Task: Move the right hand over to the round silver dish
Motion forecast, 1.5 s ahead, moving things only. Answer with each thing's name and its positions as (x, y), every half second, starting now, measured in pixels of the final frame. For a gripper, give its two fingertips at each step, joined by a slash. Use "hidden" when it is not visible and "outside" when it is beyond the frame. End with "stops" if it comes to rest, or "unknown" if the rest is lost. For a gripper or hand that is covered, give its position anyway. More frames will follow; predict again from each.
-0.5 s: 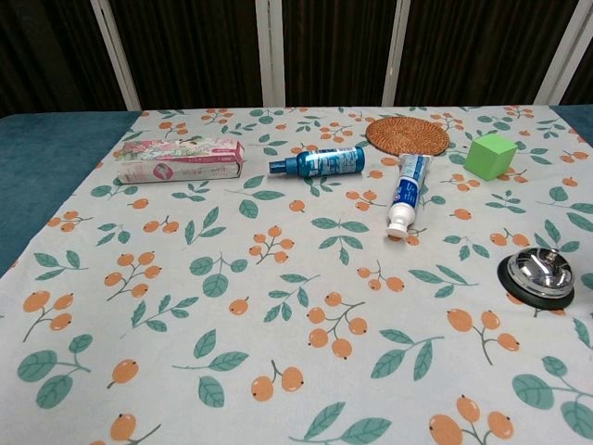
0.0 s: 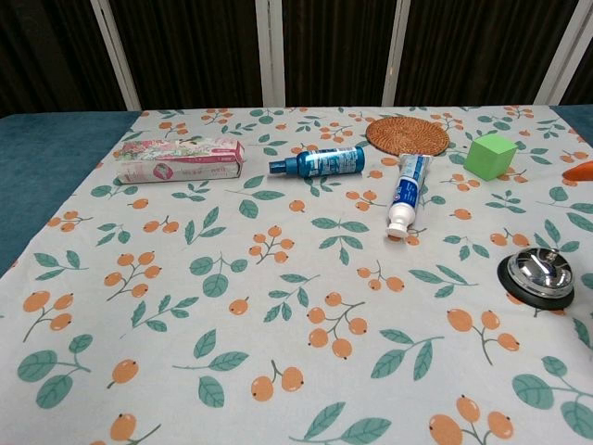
orange-tipped robot gripper: (562, 175)/(591, 232) (511, 218)/(568, 279) (522, 232)/(581, 294) (529, 245)/(591, 309)

